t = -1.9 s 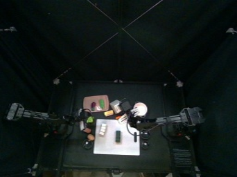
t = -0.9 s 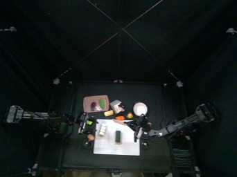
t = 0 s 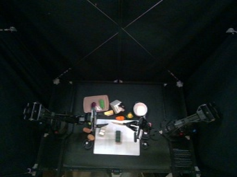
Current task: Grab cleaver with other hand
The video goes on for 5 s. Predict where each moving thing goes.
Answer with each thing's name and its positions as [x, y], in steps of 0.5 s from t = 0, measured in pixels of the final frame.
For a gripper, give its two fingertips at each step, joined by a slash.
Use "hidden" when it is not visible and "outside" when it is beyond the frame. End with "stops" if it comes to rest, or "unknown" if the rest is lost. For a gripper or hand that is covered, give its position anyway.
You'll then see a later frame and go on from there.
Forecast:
toy cleaver with black handle: [121, 124] [120, 123] [121, 124] [123, 120] [120, 122] [121, 126] [118, 128] [120, 125] [125, 123] [126, 125] [123, 129]
right gripper: [123, 125]/[123, 123] [122, 124]/[123, 122] [123, 124]/[124, 123] [126, 120]/[127, 119] [124, 122]/[124, 120] [123, 125]/[124, 123] [120, 126]/[121, 124] [123, 124]/[123, 123] [127, 122]/[128, 121] [128, 123]/[129, 122] [125, 127]/[125, 126]

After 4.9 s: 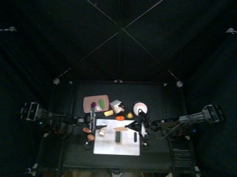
toy cleaver with black handle: [123, 129] [122, 129] [122, 126] [121, 124] [121, 124] [121, 124] [121, 124] [120, 124] [120, 126] stops
left gripper: [107, 126]/[107, 126] [107, 129]/[107, 123] [109, 130]/[109, 121] [113, 129]/[112, 122] [114, 128]/[113, 123] [113, 127]/[113, 124] [113, 125]/[113, 124] [113, 126]/[113, 125] stops
right gripper: [125, 127]/[125, 126] [124, 127]/[124, 126] [123, 125]/[123, 124] [123, 124]/[123, 122] [123, 124]/[123, 122] [123, 124]/[123, 122] [124, 124]/[124, 122] [128, 126]/[126, 120] [130, 127]/[126, 119] [129, 127]/[126, 120] [127, 128]/[127, 122]

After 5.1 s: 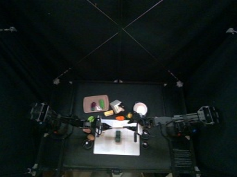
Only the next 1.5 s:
right gripper: [126, 128]/[127, 122] [125, 127]/[125, 124] [124, 127]/[124, 126] [123, 128]/[123, 126]

